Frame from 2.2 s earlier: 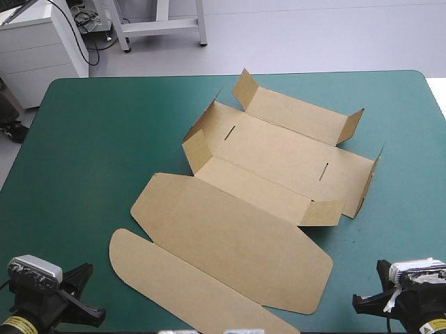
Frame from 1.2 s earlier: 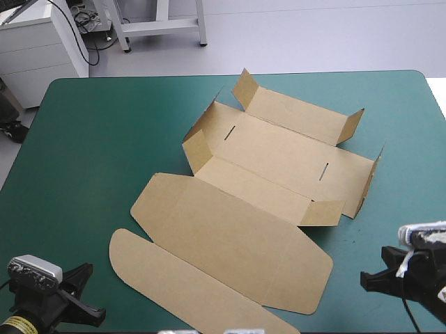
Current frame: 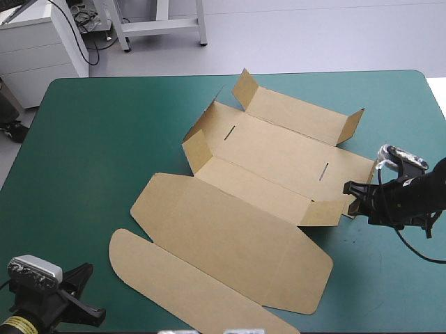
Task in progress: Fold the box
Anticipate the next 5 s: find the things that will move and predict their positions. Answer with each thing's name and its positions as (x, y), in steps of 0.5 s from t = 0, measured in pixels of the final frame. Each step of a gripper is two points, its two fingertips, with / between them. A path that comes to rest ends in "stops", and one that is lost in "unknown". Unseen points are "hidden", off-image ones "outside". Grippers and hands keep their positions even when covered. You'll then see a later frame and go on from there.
cardboard box: (249, 207) (249, 207) (249, 207) (249, 207) (248, 210) (256, 212) (272, 199) (257, 197) (237, 199) (231, 210) (226, 222)
right gripper: (352, 192)/(349, 213) (341, 196)/(333, 215) (332, 197)/(318, 210) (320, 200)/(308, 207) (315, 207)/(310, 211) (325, 199)/(321, 201) (332, 160)/(328, 161) (308, 147)/(304, 149) (278, 141)/(274, 143) (260, 146)/(256, 149) (241, 151)/(239, 155)

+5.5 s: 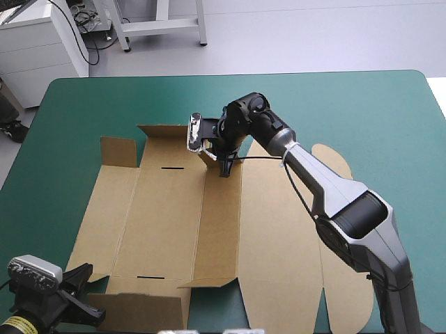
left gripper: (91, 265)/(105, 313) (91, 265)/(105, 313) (91, 265)/(105, 313) (91, 266)/(105, 314) (89, 254)/(103, 298) (95, 228)/(110, 260) (111, 218)/(122, 240) (120, 220)/(126, 232) (122, 221)/(128, 230) (103, 208)/(107, 216) (73, 188)/(75, 196)
right gripper: (224, 157)/(222, 161) (294, 139)/(287, 149) (363, 122)/(351, 137) (388, 161)/(375, 173) (387, 179)/(376, 189) (384, 175)/(372, 184) stops

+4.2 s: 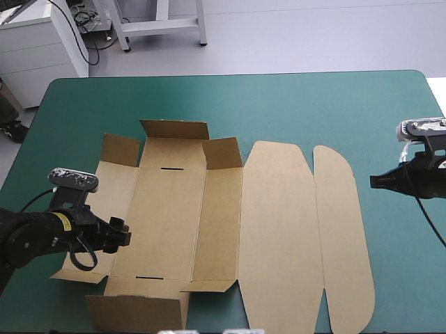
left gripper: (123, 221)/(128, 230) (93, 201)/(96, 210) (63, 182)/(65, 189) (55, 176)/(55, 187) (60, 180)/(59, 195) (65, 183)/(63, 203) (73, 205)/(73, 219) (80, 221)/(82, 229) (93, 223)/(95, 228) (108, 224)/(110, 228) (120, 225)/(122, 229)

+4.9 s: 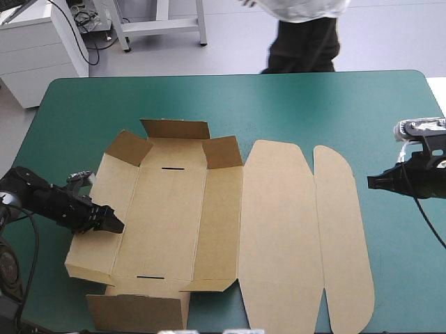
cardboard box: (221, 232) (222, 232) (223, 232) (214, 219) (268, 219) (270, 214) (264, 210) (260, 205) (272, 205) (276, 205) (277, 206)
left gripper: (121, 225)/(123, 229) (118, 224)/(120, 228) (115, 223)/(117, 227) (112, 201)/(113, 205) (163, 149)/(167, 152) (191, 134)/(193, 138) (214, 124)/(214, 130) (237, 116)/(234, 124) (248, 124)/(246, 131) (253, 127)/(251, 134) (254, 126)/(252, 133)
right gripper: (380, 175)/(369, 184) (380, 175)/(369, 184) (380, 175)/(369, 184) (380, 175)/(369, 184) (380, 176)/(369, 185) (379, 175)/(368, 184) (378, 174)/(367, 183) (378, 168)/(367, 177) (384, 127)/(373, 133) (383, 107)/(373, 112) (385, 95)/(382, 100)

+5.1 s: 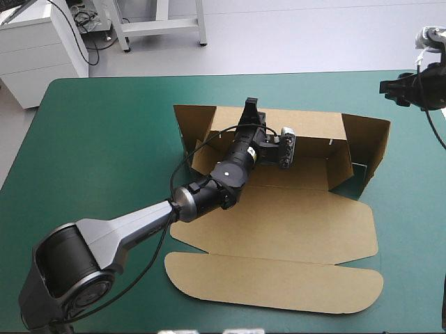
right gripper: (386, 91)/(386, 97) (377, 85)/(377, 90) (368, 86)/(368, 91) (363, 104)/(363, 109) (362, 120)/(363, 124) (351, 140)/(351, 145) (340, 158)/(341, 163) (333, 159)/(334, 163) (324, 155)/(326, 160) (322, 153)/(323, 158) (321, 145)/(322, 149)

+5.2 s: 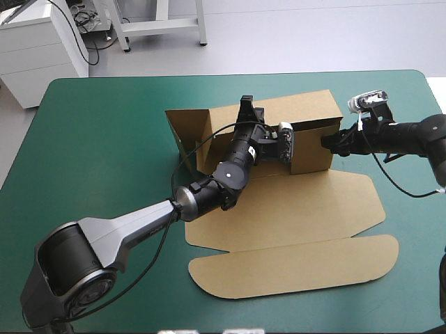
cardboard box: (277, 197) (277, 195) (278, 194) (278, 193) (279, 193) (279, 193) (279, 194) (279, 193) (283, 213) (284, 229) (279, 221)
left gripper: (254, 122)/(252, 129) (254, 122)/(252, 129) (254, 122)/(252, 129) (254, 122)/(252, 129) (255, 122)/(253, 129) (259, 116)/(255, 132) (282, 117)/(270, 157) (299, 120)/(285, 175) (180, 82)/(206, 124) (88, 82)/(122, 104) (92, 123)/(107, 138)
right gripper: (321, 139)/(322, 144) (320, 134)/(321, 139) (316, 132)/(317, 137) (312, 124)/(313, 129) (319, 115)/(320, 120) (322, 116)/(322, 121) (323, 117)/(324, 122) (325, 120)/(325, 125) (331, 134)/(330, 138) (324, 137)/(322, 142) (313, 127)/(311, 132)

